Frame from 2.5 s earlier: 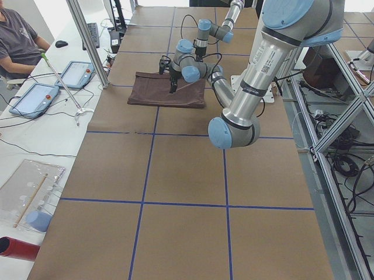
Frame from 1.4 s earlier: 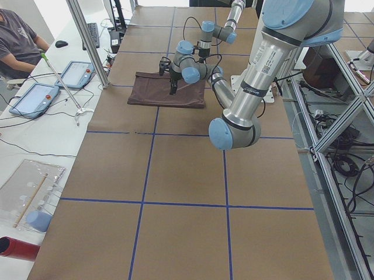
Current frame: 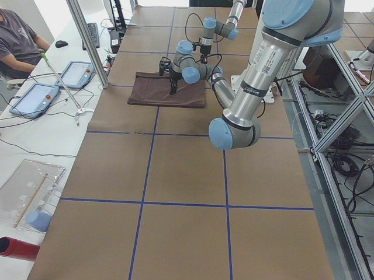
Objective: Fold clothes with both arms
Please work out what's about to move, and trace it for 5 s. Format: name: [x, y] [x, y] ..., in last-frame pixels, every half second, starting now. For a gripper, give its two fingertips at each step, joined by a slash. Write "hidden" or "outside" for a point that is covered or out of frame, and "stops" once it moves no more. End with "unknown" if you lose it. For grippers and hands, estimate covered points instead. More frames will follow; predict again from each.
robot's left gripper: [171, 94]/[171, 83] [171, 95]/[171, 83] [171, 95]/[171, 83] [171, 95]/[171, 84] [171, 94]/[171, 83] [171, 94]/[171, 83] [171, 94]/[171, 83] [171, 93]/[171, 81] [171, 91]/[172, 79] [173, 91]/[173, 80] [190, 100]/[185, 89]
robot's right gripper: [202, 71]/[202, 71] [205, 68]/[205, 68] [206, 67]/[206, 65] [198, 68]/[197, 61] [193, 74]/[192, 65] [193, 74]/[192, 66] [192, 73]/[191, 64] [189, 68]/[188, 60] [181, 61]/[181, 53] [178, 59]/[178, 52] [186, 59]/[187, 53]

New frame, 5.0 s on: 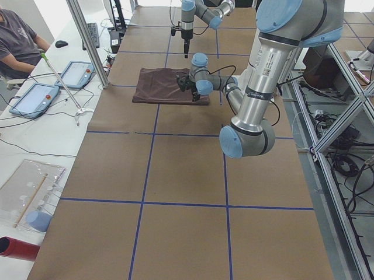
robot's left gripper: [192, 101]/[187, 90] [207, 104]/[200, 95] [210, 105]/[203, 96] [208, 105]/[202, 97] [208, 105]/[202, 98] [206, 103]/[204, 101] [206, 99]/[206, 99] stops
robot's right gripper: [186, 59]/[187, 53] [187, 58]/[188, 53] [187, 58]/[188, 53] [187, 58]/[188, 53] [187, 58]/[188, 53] [187, 58]/[188, 53] [187, 58]/[189, 53] [193, 64]/[198, 59] [199, 73]/[206, 68] [199, 76]/[206, 71] [199, 77]/[206, 71]

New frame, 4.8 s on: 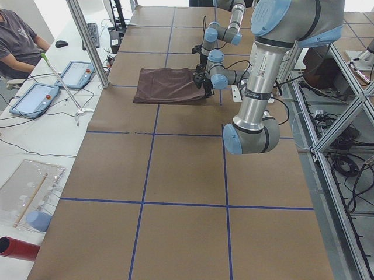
brown cloth: [172, 86] [172, 86] [172, 86] [172, 86] [173, 86] [174, 86] [174, 85] [180, 87] [185, 89] [179, 90] [173, 91]
robot's left gripper: [206, 96]/[206, 96] [206, 97]/[206, 96] [206, 97]/[206, 96] [206, 97]/[206, 96] [206, 97]/[206, 96] [206, 97]/[206, 96] [206, 96]/[206, 95] [213, 89]/[213, 88] [227, 83]/[227, 83] [212, 82]/[212, 81] [166, 94]/[166, 93]
robot's right gripper: [199, 76]/[206, 71] [199, 76]/[206, 71] [202, 77]/[209, 71] [204, 78]/[211, 72] [205, 78]/[210, 73] [206, 77]/[209, 75] [206, 76]/[206, 76] [209, 72]/[209, 72] [214, 69]/[215, 69] [201, 67]/[201, 67] [170, 75]/[170, 75]

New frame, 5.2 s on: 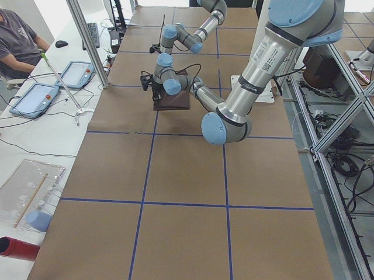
robot's left gripper: [155, 100]/[154, 99] [148, 107]/[146, 98] [140, 113]/[140, 100] [111, 145]/[120, 132] [113, 180]/[131, 165] [133, 215]/[149, 198] [146, 206]/[156, 186] [151, 196]/[158, 176] [154, 198]/[160, 179] stops
robot's right gripper: [161, 76]/[161, 76] [146, 70]/[151, 67] [140, 55]/[145, 49] [153, 22]/[155, 16] outside outside outside [189, 0]/outside [190, 2]/outside [190, 4]/[191, 0] [188, 7]/[189, 3]

